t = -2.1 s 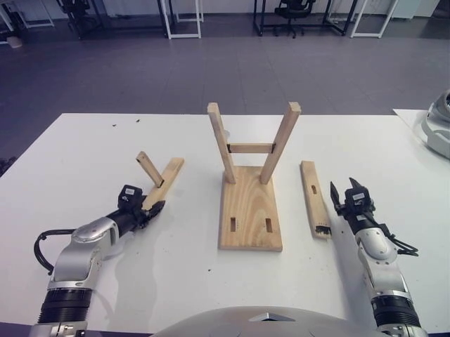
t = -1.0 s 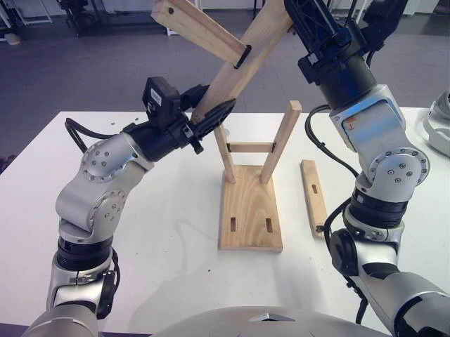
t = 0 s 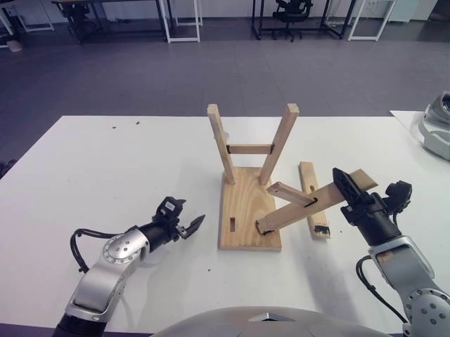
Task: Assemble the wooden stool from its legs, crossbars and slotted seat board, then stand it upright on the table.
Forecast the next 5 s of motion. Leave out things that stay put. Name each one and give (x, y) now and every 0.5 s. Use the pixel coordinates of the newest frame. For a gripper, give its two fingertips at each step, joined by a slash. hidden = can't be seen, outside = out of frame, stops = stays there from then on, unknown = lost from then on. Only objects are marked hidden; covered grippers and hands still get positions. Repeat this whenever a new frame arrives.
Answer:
wooden seat board with two legs attached: (252, 185) (260, 183) (276, 172) (276, 167) (276, 167) (276, 167) (276, 167) (276, 167) (276, 167) (276, 167) (262, 164)
wooden leg with crossbar: (314, 201) (326, 193) (322, 177) (326, 173) (326, 173) (326, 173) (326, 173) (326, 173) (326, 173) (326, 173) (295, 174)
slotted wooden leg: (315, 199) (316, 199) (318, 199) (319, 199) (319, 199) (328, 173) (348, 64) (301, 50) (253, 36) (188, 134) (192, 158)
left gripper: (186, 200)/(205, 215) (211, 206)/(231, 221) (221, 188)/(243, 201) (209, 179)/(230, 191) (202, 166)/(223, 177) (204, 137)/(227, 145) (207, 15)/(236, 15) (204, 8)/(230, 8) (200, 1)/(225, 1) (167, 91)/(180, 92) (167, 124)/(179, 123)
right gripper: (333, 168)/(347, 173) (341, 159)/(354, 164) (331, 129)/(346, 128) (353, 86)/(370, 86) (318, 185)/(334, 183) (319, 177)/(336, 171) (343, 79)/(368, 65) (314, 66)/(345, 38) (285, 53)/(321, 11) (351, 159)/(366, 133) (299, 191)/(311, 171)

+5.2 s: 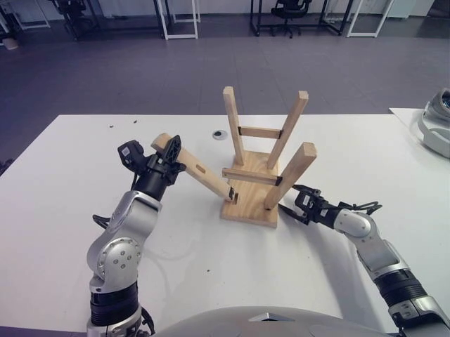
wooden seat board with two legs attached: (257, 163) (255, 161) (254, 161) (254, 160) (254, 160) (257, 157) (257, 161) (263, 163) stops
wooden leg with crossbar: (283, 175) (277, 174) (273, 174) (271, 173) (270, 173) (274, 174) (281, 176) (299, 176) (307, 177) (310, 177) (304, 177)
slotted wooden leg: (194, 167) (195, 166) (202, 162) (209, 158) (210, 158) (213, 154) (216, 160) (230, 169) (238, 172) (241, 173) (236, 171)
left gripper: (167, 138)/(179, 135) (169, 136)/(180, 133) (183, 131)/(195, 129) (197, 127)/(210, 126) (201, 139)/(222, 142) (217, 149)/(248, 157) (219, 165)/(253, 176) (199, 107)/(234, 127) (217, 96)/(246, 115) (168, 113)/(203, 116) (171, 130)/(207, 130)
right gripper: (278, 204)/(289, 185) (273, 205)/(284, 186) (270, 206)/(281, 186) (268, 206)/(278, 186) (268, 205)/(278, 186) (267, 204)/(278, 185) (295, 190)/(308, 172) (332, 110)/(355, 98) (304, 100)/(325, 89) (344, 112)/(367, 110) (332, 143)/(357, 134)

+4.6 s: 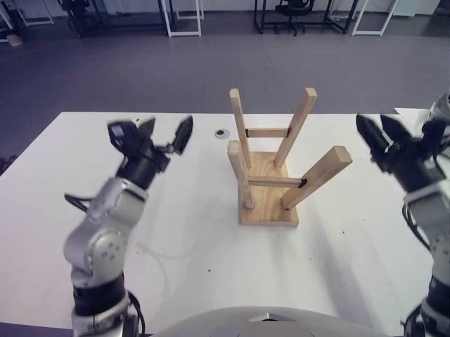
wooden seat board with two legs attached: (269, 164) (265, 164) (263, 164) (261, 165) (261, 164) (262, 187) (260, 194) (259, 195) (263, 191) (265, 199) (266, 201)
wooden leg with crossbar: (311, 177) (302, 177) (295, 178) (293, 180) (295, 178) (245, 206) (213, 202) (199, 194) (201, 179) (209, 170) (210, 169)
slotted wooden leg: (241, 173) (234, 171) (228, 169) (226, 169) (228, 170) (201, 169) (200, 158) (206, 150) (211, 150) (214, 178) (215, 185)
left gripper: (155, 117)/(191, 116) (175, 133)/(211, 133) (171, 122)/(208, 127) (206, 109)/(236, 115) (168, 59)/(201, 63) (149, 148)/(177, 162) (164, 181)/(188, 197) (165, 194)/(188, 213) (167, 204)/(192, 223) (172, 200)/(193, 230) (202, 209)/(210, 244)
right gripper: (356, 114)/(380, 115) (326, 150)/(352, 138) (328, 131)/(354, 120) (307, 120)/(329, 114) (317, 118)/(336, 114) (337, 69)/(359, 57) (310, 145)/(327, 129) (299, 209)/(314, 196) (303, 222)/(314, 206) (315, 226)/(324, 206) (302, 232)/(308, 207)

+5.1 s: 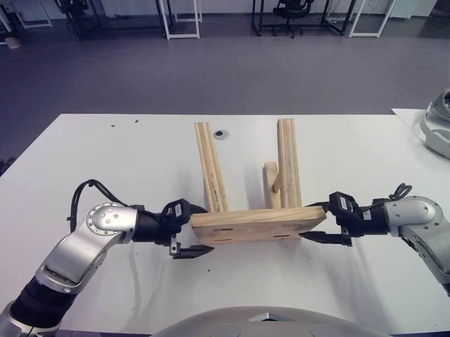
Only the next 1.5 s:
wooden leg with crossbar: (210, 169) (211, 167) (207, 201) (203, 235)
left gripper: (210, 212)/(214, 248) (209, 218)/(212, 237) (192, 204)/(195, 212) (175, 190)/(178, 188)
right gripper: (298, 234)/(303, 207) (296, 233)/(301, 216) (313, 208)/(317, 202) (330, 183)/(333, 188)

